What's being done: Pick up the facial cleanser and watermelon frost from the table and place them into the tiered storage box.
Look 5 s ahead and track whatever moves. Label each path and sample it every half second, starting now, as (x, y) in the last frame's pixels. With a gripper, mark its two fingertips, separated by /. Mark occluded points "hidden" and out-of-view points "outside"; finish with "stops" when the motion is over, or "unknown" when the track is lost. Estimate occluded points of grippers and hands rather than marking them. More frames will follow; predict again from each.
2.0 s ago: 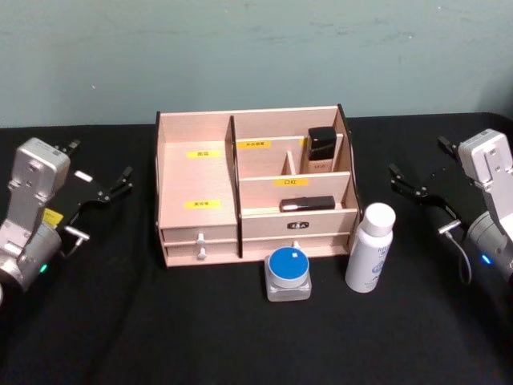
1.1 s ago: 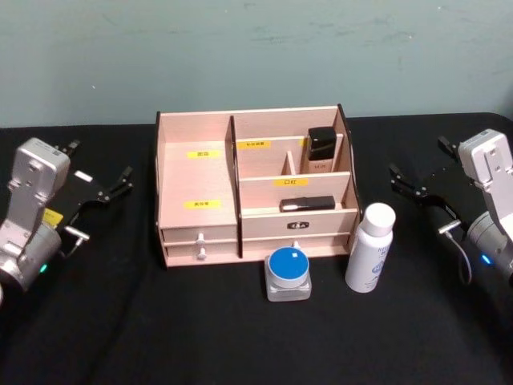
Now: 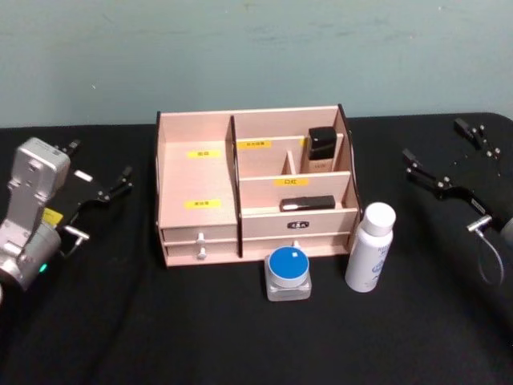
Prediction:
white cylindrical bottle: (370, 248) (370, 248) (370, 248) (370, 248) (370, 248) (370, 248) (370, 248) (371, 247) (372, 246) (364, 231) (343, 194)
robot's right gripper: (408, 155)/(458, 125) (405, 177)/(456, 139) (381, 235)/(425, 194) (373, 255)/(413, 217) (368, 263)/(407, 228) (358, 259)/(396, 226) (348, 249)/(386, 217) (350, 248)/(385, 218) (356, 242)/(379, 223) (353, 239)/(376, 219) (335, 204)/(358, 181)

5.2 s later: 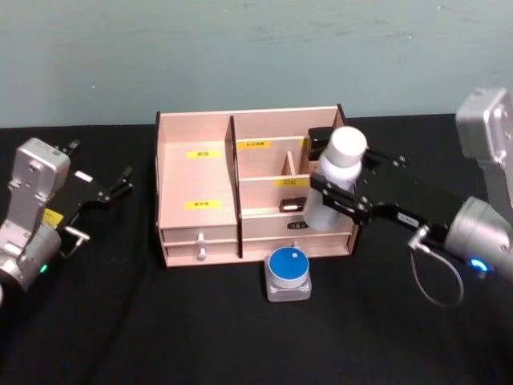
white cylindrical bottle: (335, 179) (316, 159) (297, 139) (281, 124) (276, 127) (272, 131) (272, 143) (273, 150) (268, 151) stops
robot's right gripper: (314, 173)/(337, 149) (275, 131)/(298, 109) (268, 119)/(291, 98) (263, 121)/(285, 100) (257, 120)/(279, 100) (255, 128)/(276, 108) (255, 142)/(276, 124) (254, 145)/(277, 124) (253, 146)/(288, 115) (261, 155)/(298, 118) (279, 240)/(320, 201)

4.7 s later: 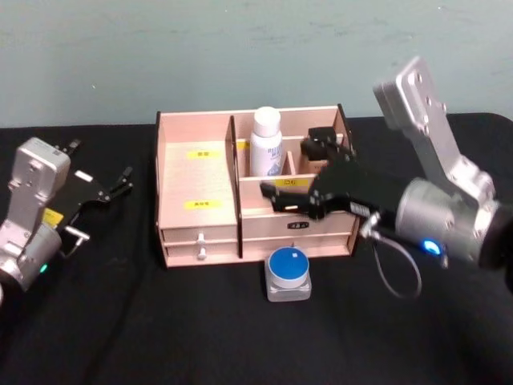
robot's right gripper: (268, 193)/(307, 153) (290, 269)/(331, 231) (303, 290)/(344, 256) (293, 293)/(334, 260) (279, 286)/(317, 253) (271, 282)/(309, 250) (267, 279)/(305, 246) (268, 279)/(306, 247) (268, 281)/(306, 249) (273, 276)/(301, 253) (271, 275)/(299, 252)

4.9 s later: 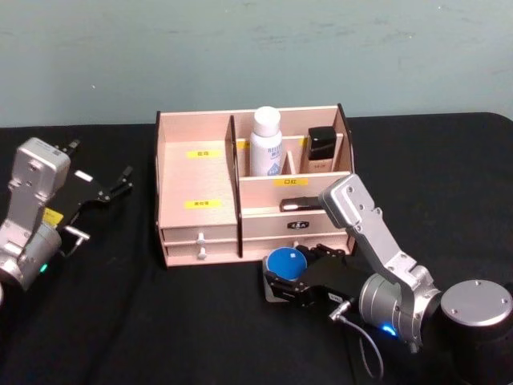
clear jar with blue lid: (285, 275) (265, 260) (220, 214) (213, 192) (208, 175) (205, 176) (204, 177) stops
robot's right gripper: (273, 276)/(300, 253) (251, 261)/(279, 235) (207, 217)/(237, 189) (196, 185)/(226, 159) (193, 175)/(222, 151) (191, 177)/(221, 152) (186, 180)/(227, 147) (211, 141)/(258, 104) (316, 112)/(372, 84) (383, 137)/(438, 120) (378, 160)/(428, 144)

